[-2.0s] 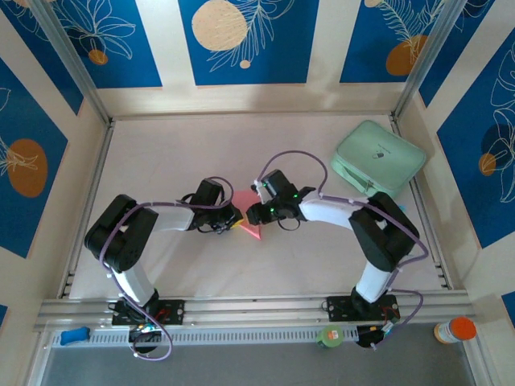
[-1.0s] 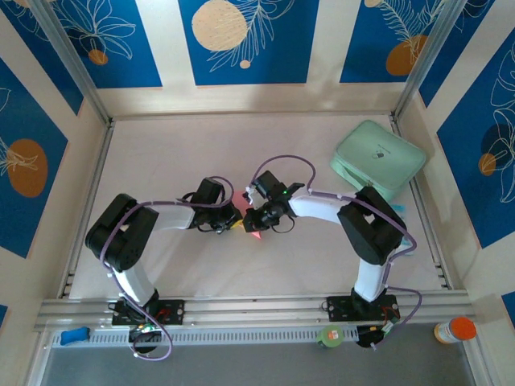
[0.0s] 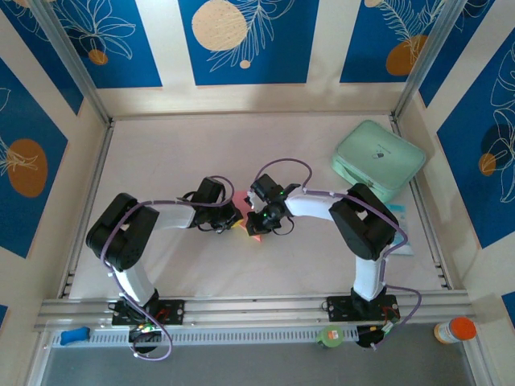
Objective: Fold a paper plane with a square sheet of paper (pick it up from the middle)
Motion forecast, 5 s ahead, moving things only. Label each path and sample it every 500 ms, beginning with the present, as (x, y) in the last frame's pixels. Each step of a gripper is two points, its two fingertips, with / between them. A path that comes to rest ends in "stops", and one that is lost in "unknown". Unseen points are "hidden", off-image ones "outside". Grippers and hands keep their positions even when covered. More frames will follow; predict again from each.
robot's left gripper: (241, 222)/(242, 221) (240, 222)/(242, 221) (240, 222)/(241, 221) (240, 222)/(241, 221) (240, 222)/(242, 220) (245, 218)/(247, 216) (248, 226)/(250, 225) (245, 226)/(246, 226) (236, 220)/(237, 219) (220, 201)/(224, 198) (220, 212)/(229, 204)
robot's right gripper: (251, 233)/(252, 233) (251, 234)/(252, 234) (258, 239)/(259, 239) (262, 234)/(263, 234) (256, 237)/(257, 237) (257, 237)/(257, 237) (257, 237)/(257, 237) (258, 238)/(258, 238) (259, 237)/(259, 237) (257, 233)/(258, 233) (250, 214)/(255, 214)

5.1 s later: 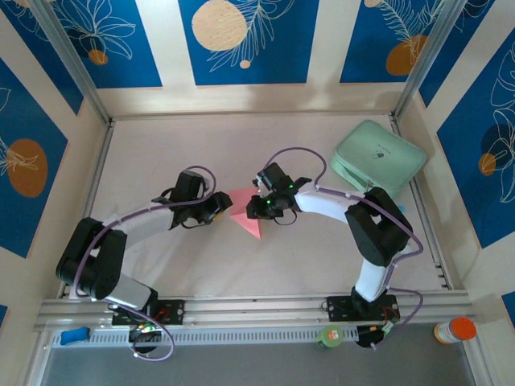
pink folded paper: (250, 209) (250, 209) (250, 209) (250, 209) (249, 208) (246, 207) (244, 207) (241, 206) (238, 207) (233, 209) (232, 210)
robot's left gripper: (222, 213)/(231, 205) (230, 220)/(236, 215) (232, 220)/(236, 216) (236, 215)/(240, 212) (237, 210)/(240, 207) (236, 209)/(237, 208) (233, 208)/(233, 208) (232, 208)/(232, 208) (228, 208)/(232, 203) (219, 211)/(223, 206) (230, 218)/(234, 214)
robot's right gripper: (250, 215)/(255, 215) (256, 219)/(260, 219) (257, 218)/(260, 218) (258, 218)/(260, 218) (258, 218)/(260, 218) (255, 214)/(262, 214) (249, 215)/(258, 210) (245, 229)/(253, 221) (245, 223)/(248, 220) (250, 219)/(251, 218) (248, 219)/(249, 218)

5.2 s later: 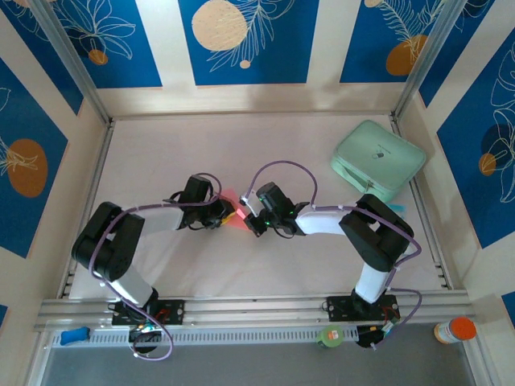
robot's left gripper: (230, 217)/(234, 213) (230, 219)/(235, 215) (230, 220)/(235, 215) (230, 220)/(235, 214) (230, 220)/(236, 214) (230, 220)/(236, 213) (230, 220)/(235, 214) (229, 221)/(233, 216) (222, 223)/(227, 219) stops
robot's right gripper: (248, 219)/(248, 219) (246, 222)/(249, 218) (246, 227)/(249, 223) (245, 227)/(252, 220) (245, 228)/(252, 221) (249, 224)/(253, 220) (249, 223)/(250, 222) (247, 225)/(248, 225) (246, 228)/(246, 227) (244, 229)/(244, 229) (243, 230)/(245, 229)

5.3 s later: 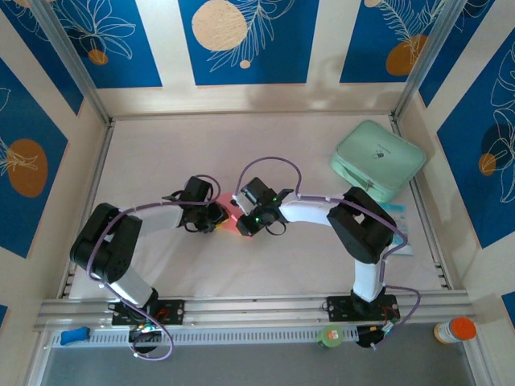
robot's left gripper: (222, 223)/(227, 220) (222, 223)/(227, 220) (223, 223)/(227, 220) (223, 223)/(227, 220) (219, 224)/(223, 220) (224, 221)/(228, 218) (229, 216)/(234, 211) (229, 218)/(235, 214) (229, 219)/(237, 212) (229, 219)/(238, 213) (229, 212)/(235, 207)

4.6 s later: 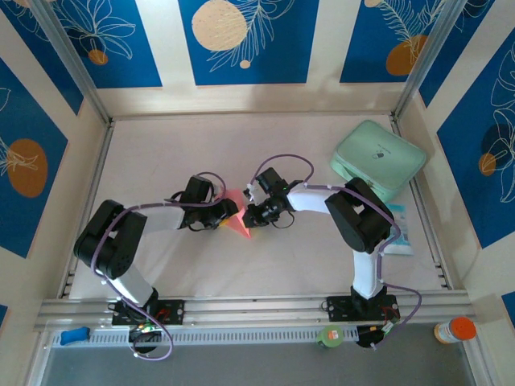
robot's left gripper: (228, 219)/(237, 213) (231, 210)/(236, 205) (239, 209)/(242, 206) (236, 212)/(239, 209) (236, 212)/(239, 209) (231, 205)/(235, 201) (235, 206)/(238, 203) (238, 205)/(241, 201) (238, 204)/(242, 201) (239, 203)/(242, 200) (235, 205)/(238, 202)

